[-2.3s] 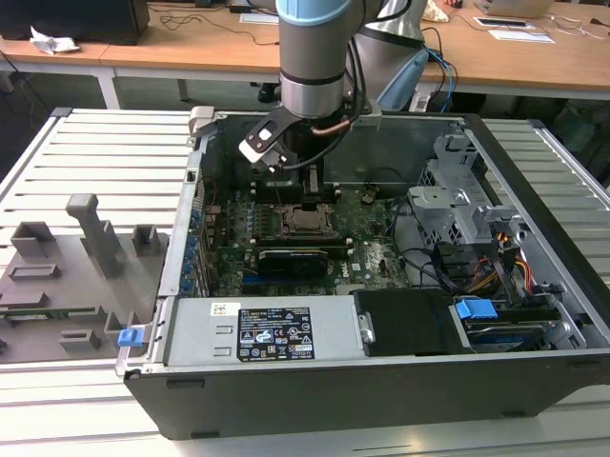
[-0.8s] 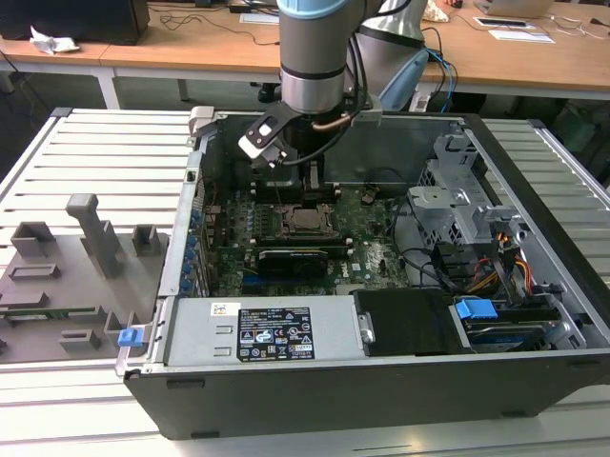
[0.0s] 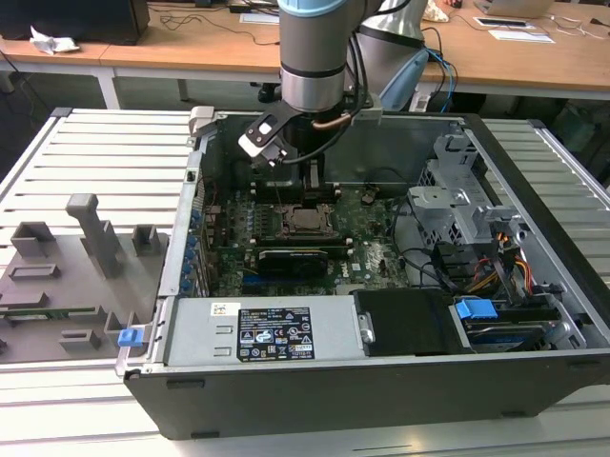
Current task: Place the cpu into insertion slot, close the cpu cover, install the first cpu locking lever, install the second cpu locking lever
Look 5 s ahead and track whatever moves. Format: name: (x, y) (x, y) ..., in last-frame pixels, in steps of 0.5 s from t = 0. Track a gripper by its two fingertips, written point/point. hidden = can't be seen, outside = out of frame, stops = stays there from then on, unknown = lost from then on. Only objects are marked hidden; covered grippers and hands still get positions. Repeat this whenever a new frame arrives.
gripper: (310, 206)/(310, 205) (311, 200)/(311, 199) (312, 192)/(312, 192) stops

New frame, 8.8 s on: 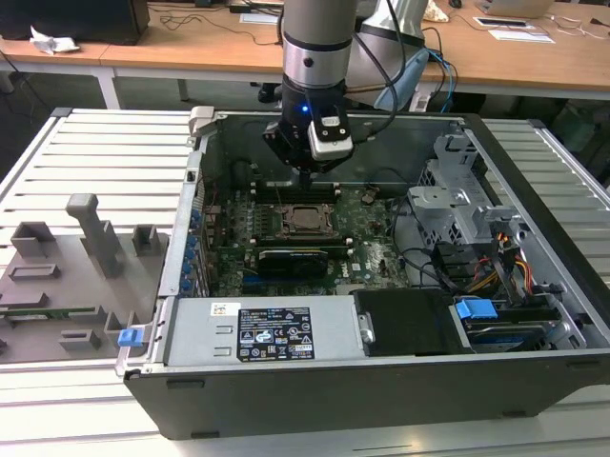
gripper: (306, 189)/(305, 188) (305, 188)/(305, 188) (304, 189)/(304, 188) (304, 189)/(303, 189) (303, 189)/(302, 189) (302, 189)/(301, 189) (297, 189)/(296, 189) (284, 189)/(284, 189) (275, 190)/(274, 190) (271, 190)/(271, 190) (266, 191)/(266, 191)

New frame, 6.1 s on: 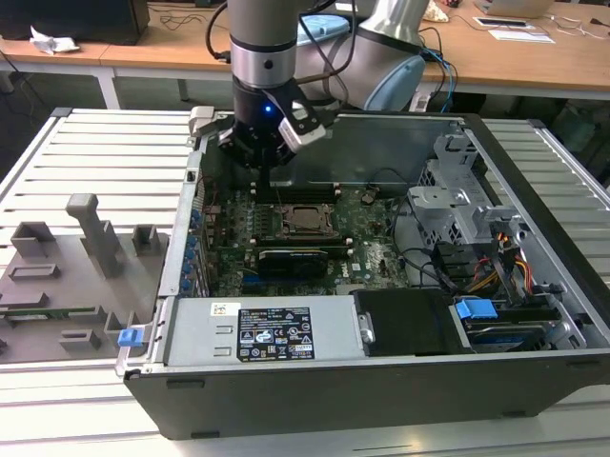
metal cpu locking lever: (279, 199) (280, 199) (281, 198) (282, 198) (283, 198) (286, 197) (297, 198) stops
gripper: (266, 186)/(265, 186) (270, 185)/(269, 185) (273, 185)/(273, 185) (279, 185)/(278, 185) (285, 185)/(285, 185) (293, 185)/(293, 185) (298, 185)/(297, 185) stops

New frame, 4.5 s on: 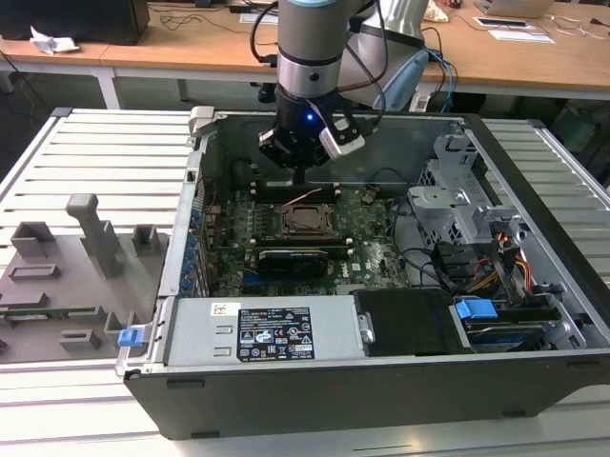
gripper: (299, 183)/(299, 183) (299, 184)/(299, 184) (300, 188)/(300, 188) (304, 189)/(304, 190) (306, 190)/(306, 190) stops

